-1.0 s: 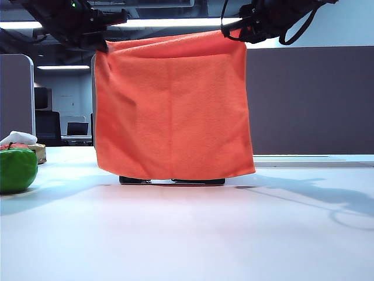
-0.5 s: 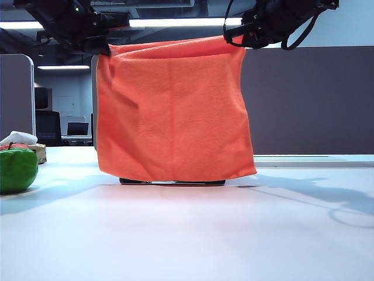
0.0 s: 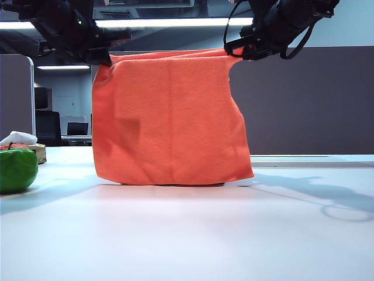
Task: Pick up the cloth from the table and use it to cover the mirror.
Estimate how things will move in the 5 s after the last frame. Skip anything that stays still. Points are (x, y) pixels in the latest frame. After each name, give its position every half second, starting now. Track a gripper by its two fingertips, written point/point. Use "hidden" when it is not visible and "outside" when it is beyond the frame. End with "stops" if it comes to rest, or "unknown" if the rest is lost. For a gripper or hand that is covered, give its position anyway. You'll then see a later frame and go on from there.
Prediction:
robot's left gripper: (109, 64)/(110, 64) (94, 67)/(109, 67) (93, 70)/(109, 69) (93, 71)/(109, 70) (93, 71)/(109, 70) (93, 71)/(109, 70) (87, 71)/(102, 71) (74, 36)/(75, 36) outside outside outside
robot's right gripper: (244, 56)/(245, 56) (246, 68)/(250, 66) (243, 65)/(261, 58) (245, 55)/(264, 48) (245, 74)/(266, 66) (247, 96)/(270, 86) (253, 100)/(279, 88) (284, 84)/(307, 73) outside outside outside

